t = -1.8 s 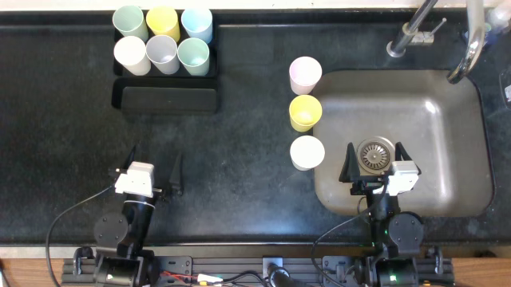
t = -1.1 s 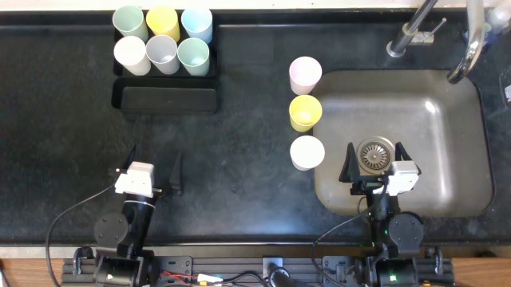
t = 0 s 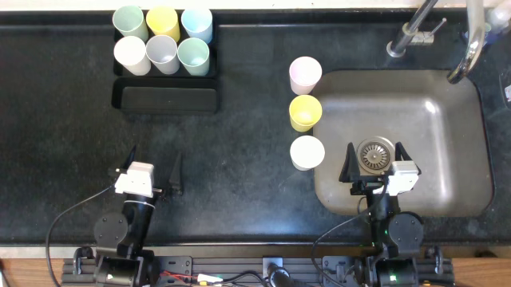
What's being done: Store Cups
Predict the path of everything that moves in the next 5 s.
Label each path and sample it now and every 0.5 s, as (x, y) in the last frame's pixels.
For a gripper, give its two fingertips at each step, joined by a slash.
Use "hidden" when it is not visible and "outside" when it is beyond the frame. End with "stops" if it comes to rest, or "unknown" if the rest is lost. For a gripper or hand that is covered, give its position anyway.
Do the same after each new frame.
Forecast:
pink cup: (305, 75) (305, 75) (305, 75) (305, 75) (305, 75) (302, 70) (264, 64) (174, 85) (124, 93) (123, 88) (121, 86)
robot's left gripper: (136, 145)/(178, 153) (150, 51)/(194, 66) (273, 39)/(314, 36) (267, 73)/(302, 59) (267, 85)/(300, 71) (287, 74)/(288, 74) (242, 68)/(243, 67) (97, 92)/(97, 91) (110, 107)/(110, 106) (104, 98)/(105, 97) (108, 100)/(109, 100)

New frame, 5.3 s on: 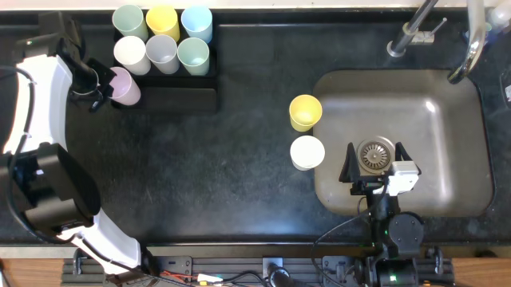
yellow cup: (305, 112) (305, 112) (305, 112) (305, 112) (305, 112) (305, 112) (305, 112) (286, 108) (237, 98) (189, 88) (159, 84)
robot's left gripper: (108, 98)/(109, 97) (109, 96)/(110, 96) (112, 97)/(113, 96) (101, 105)/(124, 74) (248, 89)/(290, 78) (264, 112)/(302, 99) (268, 124)/(304, 111) (281, 115)/(281, 115) (195, 81)/(195, 80) (149, 103)/(149, 103) (150, 99)/(151, 98)

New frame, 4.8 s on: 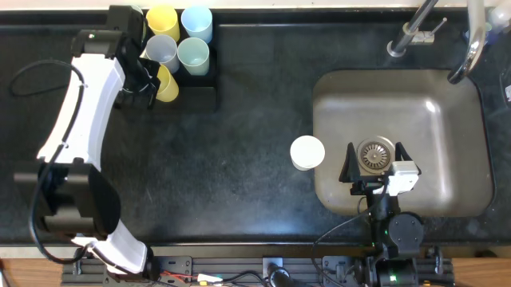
robot's left gripper: (151, 98)/(151, 97) (152, 103)/(152, 103) (148, 119)/(156, 90) (115, 125)/(133, 82) (98, 144)/(142, 135) (118, 147)/(161, 148) stops
robot's right gripper: (353, 145)/(398, 145) (353, 145)/(398, 145) (353, 145)/(398, 145) (353, 145)/(398, 145) (353, 145)/(398, 144) (353, 145)/(398, 144) (353, 145)/(397, 144) (353, 145)/(397, 144) (353, 145)/(397, 144) (345, 155)/(388, 152) (346, 140)/(392, 136)

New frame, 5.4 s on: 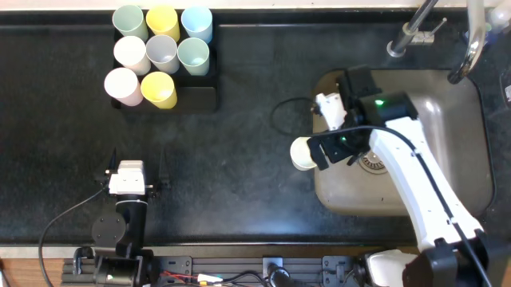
white cup: (307, 153) (306, 151) (306, 148) (291, 103) (235, 78) (203, 81) (202, 84) (200, 89) (200, 93) (200, 90) (200, 88)
robot's right gripper: (318, 161)/(352, 141) (316, 148)/(347, 128) (324, 146)/(340, 135) (307, 117)/(308, 117) (243, 49)/(244, 49) (219, 69)/(219, 69) (216, 70)/(216, 70) (216, 80)/(216, 80) (214, 85)/(215, 84) (207, 98)/(223, 72) (203, 69)/(232, 40)

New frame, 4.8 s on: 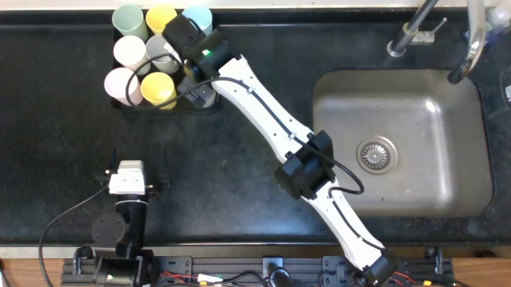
robot's right gripper: (203, 93)/(227, 62) (264, 24)/(309, 1) (350, 116)/(399, 112) (359, 81)/(411, 84) (358, 101)/(406, 103) (382, 138)/(428, 148) (387, 142)/(434, 154) (378, 142)/(424, 151) (360, 144)/(403, 146) stops

